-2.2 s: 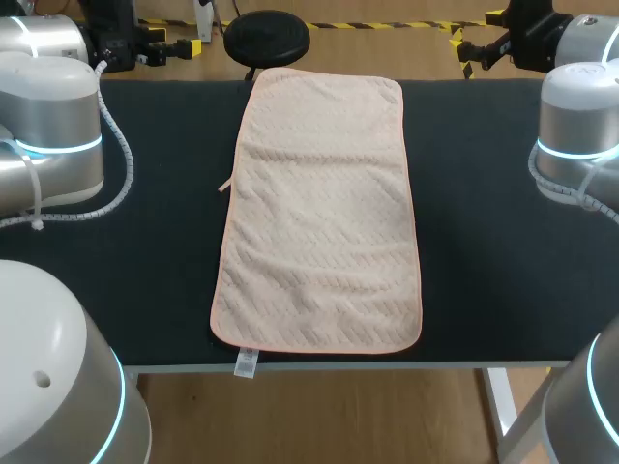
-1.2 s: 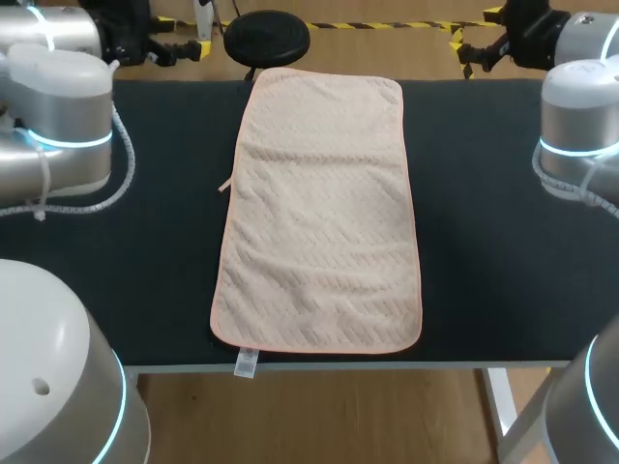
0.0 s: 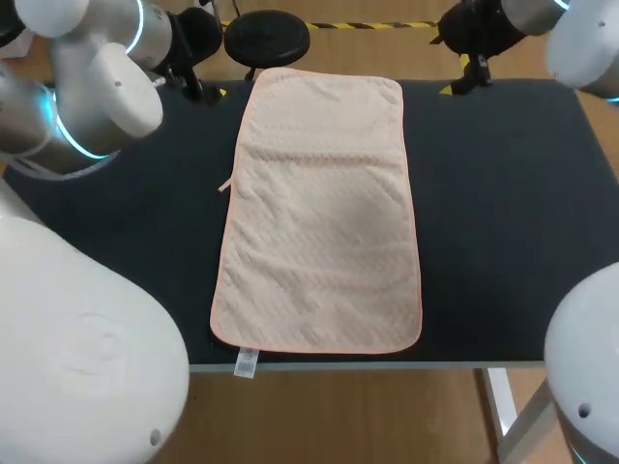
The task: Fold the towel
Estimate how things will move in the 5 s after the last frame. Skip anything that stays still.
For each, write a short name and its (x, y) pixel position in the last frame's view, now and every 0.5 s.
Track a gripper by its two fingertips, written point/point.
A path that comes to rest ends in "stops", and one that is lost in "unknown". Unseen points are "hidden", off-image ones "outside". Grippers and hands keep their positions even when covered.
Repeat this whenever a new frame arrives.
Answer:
robot's left gripper: (206, 50)/(224, 91) (234, 90)/(238, 131) (237, 113)/(238, 150) (247, 136)/(247, 171) (254, 152)/(251, 186) (260, 156)/(256, 188) (260, 156)/(256, 188) (260, 162)/(258, 193) (261, 164)/(259, 191) (261, 177)/(261, 182) (259, 171)/(259, 172)
robot's right gripper: (440, 93)/(431, 49) (408, 120)/(395, 82) (390, 150)/(386, 114) (389, 174)/(383, 140) (393, 187)/(387, 156) (393, 193)/(387, 162) (393, 192)/(388, 162) (390, 197)/(387, 167) (390, 195)/(387, 174) (389, 187)/(389, 186) (393, 178)/(393, 177)

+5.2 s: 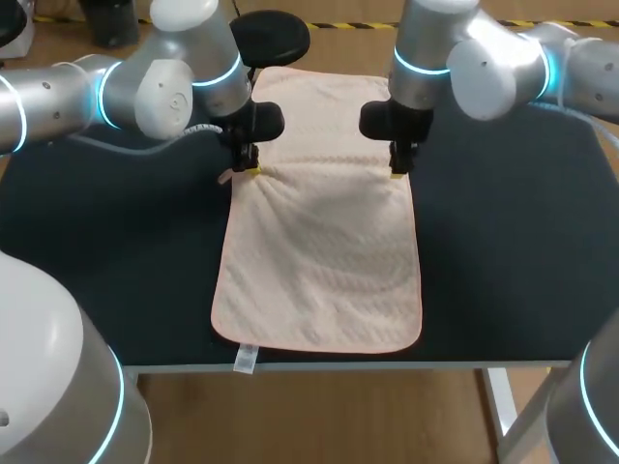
pink towel: (320, 212) (320, 212) (320, 212) (320, 207) (320, 198) (319, 171) (315, 106) (313, 81) (311, 56) (305, 46) (306, 37)
robot's left gripper: (259, 171)/(259, 172) (261, 171)/(260, 172) (259, 171)/(259, 172) (259, 171)/(259, 172) (263, 150)/(263, 151) (250, 83)/(250, 84) outside outside outside outside outside
robot's right gripper: (394, 181)/(393, 172) (397, 198)/(394, 169) (395, 200)/(393, 175) (395, 188)/(395, 184) (395, 164)/(395, 163) (405, 98)/(405, 97) (408, 12)/(408, 11) outside outside outside outside

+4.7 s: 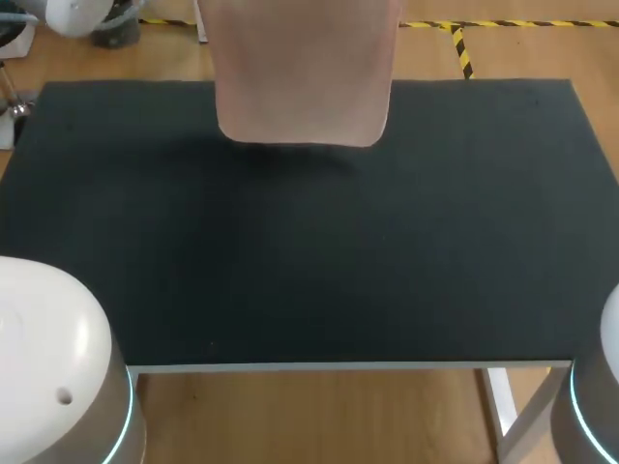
pink towel: (301, 45) (307, 41) (306, 80) (309, 124) (309, 144) (309, 164) (308, 157) stops
robot's left gripper: outside outside (217, 36)/(217, 37) (219, 92)/(219, 93) (224, 130)/(225, 131) (234, 129)/(234, 129) (242, 115)/(242, 115) (240, 114)/(240, 115) (233, 95)/(241, 113) (220, 92)/(232, 122) (201, 92)/(203, 122)
robot's right gripper: outside outside (392, 33)/(391, 32) (401, 93)/(400, 92) (396, 130)/(396, 129) (395, 134)/(394, 134) (389, 121)/(388, 120) (381, 122)/(380, 122) (380, 126)/(376, 108) (389, 131)/(384, 96) (381, 135)/(377, 97)

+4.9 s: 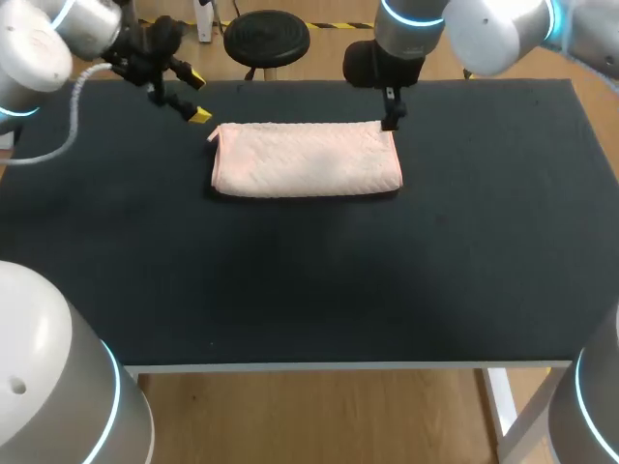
robot's left gripper: (204, 88)/(209, 117) (191, 110)/(188, 142) (185, 109)/(185, 144) stops
robot's right gripper: (383, 133)/(378, 95) (375, 141)/(374, 101) (376, 143)/(370, 101) (376, 144)/(370, 102) (374, 148)/(386, 110) (381, 137)/(411, 112) (392, 147)/(429, 143) (391, 150)/(425, 167) (378, 148)/(406, 169) (373, 146)/(400, 162) (371, 144)/(395, 160)

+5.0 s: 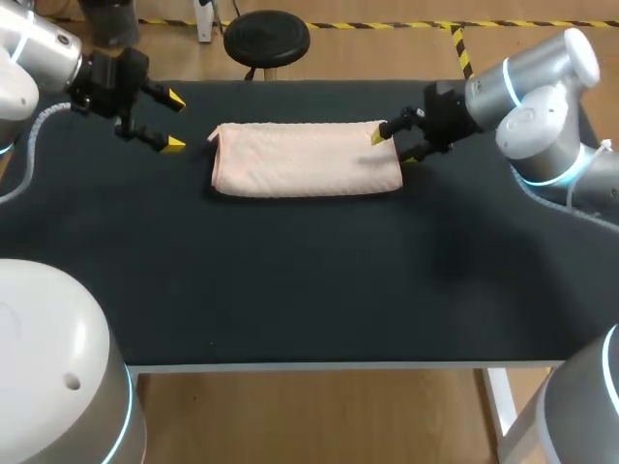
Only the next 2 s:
pink towel: (307, 160) (307, 159) (307, 159) (297, 156) (284, 153)
robot's right gripper: (371, 144)/(395, 160) (365, 146)/(389, 162) (367, 155)/(374, 159) (355, 142)/(357, 142) (284, 128)/(286, 129)

